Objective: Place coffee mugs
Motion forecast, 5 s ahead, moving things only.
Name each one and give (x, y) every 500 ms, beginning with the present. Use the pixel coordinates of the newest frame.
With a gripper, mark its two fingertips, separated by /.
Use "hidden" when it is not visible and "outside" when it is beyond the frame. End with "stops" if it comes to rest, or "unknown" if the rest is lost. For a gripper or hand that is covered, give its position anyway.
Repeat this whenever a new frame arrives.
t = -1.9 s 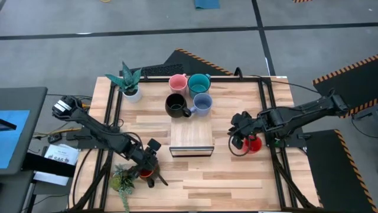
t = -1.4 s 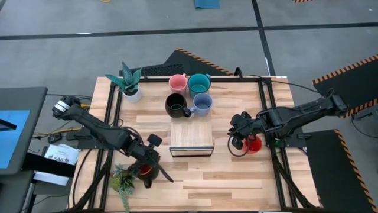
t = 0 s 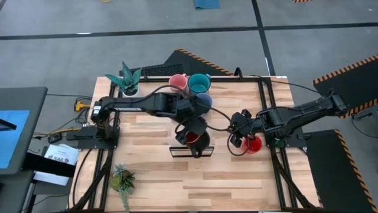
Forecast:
black mug with orange interior: (197, 140) (197, 137) (201, 137) (202, 135) (202, 134) (203, 133) (204, 132) stops
robot's left gripper: (205, 129)/(205, 129) (205, 126)/(205, 127) (210, 128)/(209, 128) (210, 125)/(210, 125) (210, 124)/(209, 125) (211, 123)/(208, 126) (213, 122)/(208, 127) stops
robot's right gripper: (227, 131)/(228, 128) (227, 131)/(228, 128) (226, 131)/(228, 128) (226, 131)/(227, 127) (226, 131)/(227, 127) (226, 131)/(227, 127) (226, 131)/(227, 127) (226, 131)/(227, 127) (224, 129)/(225, 126) (226, 129)/(227, 125) (218, 133)/(219, 129)

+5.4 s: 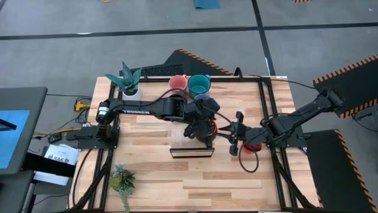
white mug with red interior: (252, 145) (252, 145) (252, 145) (252, 145) (252, 145) (252, 145) (252, 145) hidden (252, 144) (252, 140) (228, 133)
robot's left gripper: (216, 119)/(212, 124) (218, 115)/(214, 121) (211, 108)/(208, 114) (179, 109)/(177, 117) (169, 119)/(168, 125) (157, 122)/(157, 128) stops
robot's right gripper: (218, 134)/(219, 129) (216, 134)/(217, 129) (216, 133)/(217, 128) (217, 131)/(218, 127) (220, 129)/(222, 124) (222, 129)/(224, 125) (240, 140)/(246, 135) (243, 150)/(250, 144) (245, 147)/(251, 141) (249, 146)/(249, 146) (234, 145)/(234, 144)

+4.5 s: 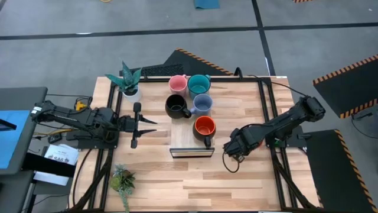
white mug with red interior: (252, 140) (228, 133) (190, 121) (182, 131) (180, 133) (179, 135) (180, 133) stops
robot's left gripper: (157, 124)/(157, 129) (157, 123)/(157, 129) (157, 122)/(157, 127) (157, 119)/(157, 125) (157, 119)/(157, 125) (157, 119)/(157, 125) (158, 124)/(157, 129) (166, 127)/(166, 131) (167, 131)/(167, 131) (172, 132)/(172, 132) (171, 135)/(171, 135)
robot's right gripper: (249, 146)/(249, 146) (234, 145)/(234, 144) (194, 138)/(194, 137) (190, 142)/(190, 141) (185, 141)/(185, 140) (184, 144)/(184, 143) (184, 143)/(184, 140) stops

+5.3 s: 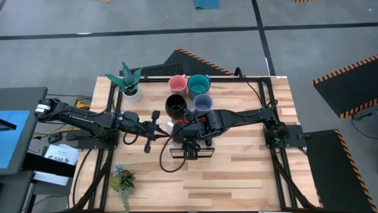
robot's left gripper: (171, 136)/(171, 136) (170, 136)/(170, 136) (171, 130)/(171, 130) (163, 125)/(163, 125) (153, 122)/(153, 122) (150, 126)/(150, 126) (147, 123)/(147, 123) (151, 127)/(151, 127) (148, 129)/(148, 129) stops
robot's right gripper: (182, 143)/(182, 137) (182, 142)/(182, 134) (185, 138)/(185, 131) (192, 134)/(191, 126) (207, 121)/(208, 116) (227, 112)/(227, 111) (234, 114)/(234, 113) (233, 117)/(233, 117) (234, 119)/(234, 119) (236, 122)/(236, 122) (238, 123)/(238, 123)

